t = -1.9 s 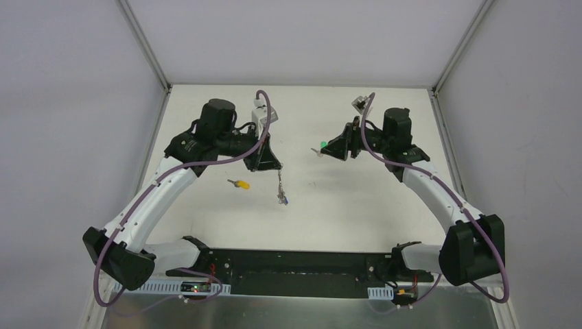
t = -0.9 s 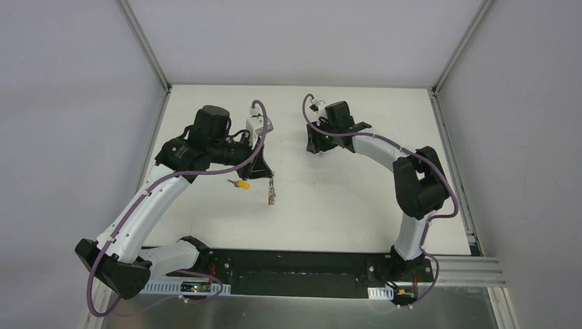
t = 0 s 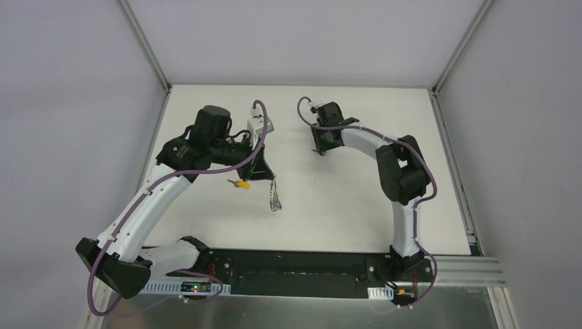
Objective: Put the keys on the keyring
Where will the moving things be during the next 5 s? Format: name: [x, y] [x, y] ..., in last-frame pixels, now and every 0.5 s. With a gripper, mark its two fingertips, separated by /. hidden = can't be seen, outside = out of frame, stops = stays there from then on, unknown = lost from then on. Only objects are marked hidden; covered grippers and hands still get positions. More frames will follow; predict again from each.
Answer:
large metal keyring: [274, 195] [274, 194] [274, 193] [274, 193] [275, 194] [275, 194] [275, 193] [275, 194] [277, 184] [284, 175] [294, 176]
key with green tag: [318, 150] [319, 150] [321, 151] [322, 152] [323, 153] [324, 153] [325, 153] [326, 154] [316, 153] [311, 156] [313, 164]
key with blue tag: [277, 205] [276, 202] [275, 201] [275, 201] [277, 203] [277, 203] [276, 202] [276, 203] [278, 194] [286, 185] [295, 186]
robot's left gripper: [275, 174]/[275, 175] [275, 174]/[275, 175] [275, 174]/[276, 175] [275, 174]/[276, 175] [275, 174]/[276, 175] [276, 174]/[276, 175] [276, 174]/[276, 175] [276, 174]/[276, 174] [279, 164]/[279, 165] [286, 154]/[287, 155] [297, 158]/[297, 158]
robot's right gripper: [318, 150]/[325, 148] [321, 149]/[324, 148] [323, 150]/[327, 149] [325, 151]/[329, 150] [327, 151]/[329, 150] [329, 152]/[330, 151] [330, 152]/[330, 152] [329, 150]/[329, 150] [319, 147]/[319, 147] [316, 147]/[316, 147] [315, 159]/[315, 159]

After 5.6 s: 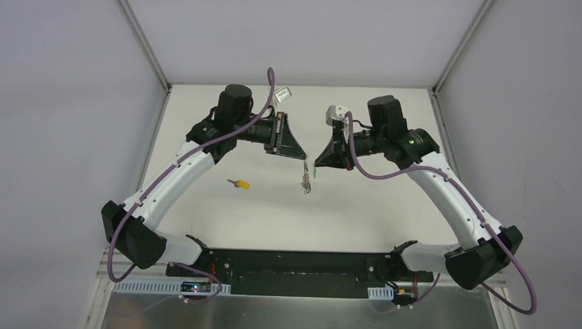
large metal keyring: [306, 176] [311, 178] [311, 180] [310, 182] [312, 183] stops
key with blue tag: [306, 186] [312, 189] [311, 191] [309, 193] stops
robot's left gripper: [307, 154]/[307, 154] [312, 154]/[312, 154] [312, 158]/[312, 158] [310, 160]/[311, 160] [312, 160]/[313, 160] stops

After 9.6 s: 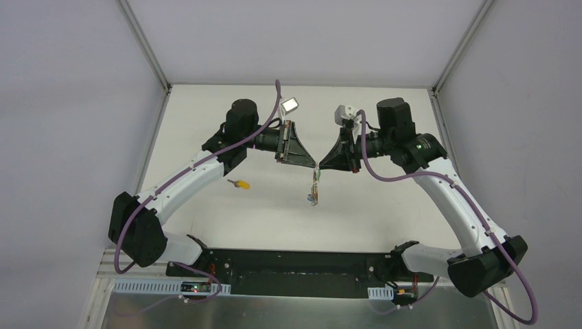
large metal keyring: [315, 186] [315, 186] [315, 184] [318, 179] [319, 181] [318, 184] [315, 188] [309, 190] [302, 197] stops
key with green tag: [318, 175] [319, 174] [318, 173] [318, 168] [318, 168] [317, 168] [317, 170] [314, 174] [305, 183] stops
key with blue tag: [311, 198] [311, 196] [310, 195] [307, 192] [310, 194] [310, 196] [310, 197] [306, 200] [300, 210] [301, 207] [299, 205]
robot's left gripper: [317, 162]/[317, 162] [317, 162]/[317, 162] [317, 162]/[317, 162] [318, 160]/[319, 160] [318, 160]/[319, 160] [317, 163]/[318, 163] [317, 165]/[317, 165] [311, 171]/[312, 171] [305, 177]/[305, 177] stops
robot's right gripper: [319, 166]/[319, 166] [318, 165]/[318, 165] [318, 164]/[318, 164] [317, 159]/[317, 159] [317, 159]/[317, 159] [318, 158]/[318, 158] [318, 159]/[318, 159] [319, 163]/[319, 163] [318, 164]/[318, 163] [314, 183]/[310, 166] [304, 186]/[301, 177]

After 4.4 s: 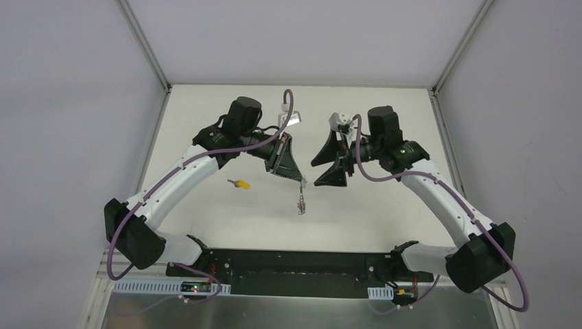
large metal keyring: [301, 197] [301, 196] [301, 195] [302, 186] [306, 173] [302, 180] [303, 182] [305, 178] [305, 178] [301, 179] [297, 178]
key with green tag: [304, 183] [303, 182] [303, 181] [306, 173] [310, 159] [311, 163] [312, 165] [312, 165] [313, 162] [317, 162] [324, 171]
key with blue tag: [301, 207] [299, 205] [297, 203] [303, 194] [310, 180] [301, 194] [301, 195] [303, 188] [302, 190] [295, 191] [286, 187]
robot's left gripper: [304, 176]/[304, 177] [305, 173]/[306, 174] [305, 174]/[305, 174] [298, 170]/[299, 170] [293, 160]/[296, 167] [295, 156]/[301, 168] [302, 152]/[307, 166] [310, 159]/[312, 169] [313, 163]/[314, 165] [307, 169]/[307, 170] [291, 170]/[291, 170]
robot's right gripper: [314, 182]/[311, 164] [304, 186]/[301, 176] [303, 183]/[303, 182] [304, 174]/[304, 174] [310, 163]/[310, 163] [311, 166]/[311, 166] [311, 169]/[311, 169] [312, 167]/[312, 167] [313, 164]/[313, 164] [316, 163]/[316, 163] [324, 176]/[324, 176]

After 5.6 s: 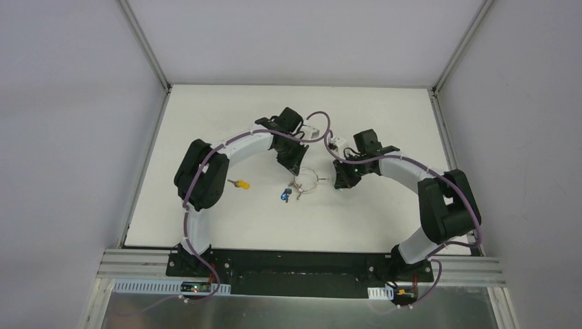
robot's left gripper: [296, 173]/[297, 173] [293, 173]/[296, 175] [285, 166]/[300, 176] [266, 159]/[281, 170] [242, 160]/[258, 168] [238, 164]/[254, 171] stops
robot's right gripper: [336, 186]/[336, 186] [343, 186]/[346, 184] [337, 186]/[347, 178] [306, 198]/[312, 188] [291, 186]/[296, 178] [296, 182]/[302, 175] [298, 187]/[301, 180] [297, 187]/[298, 184] stops

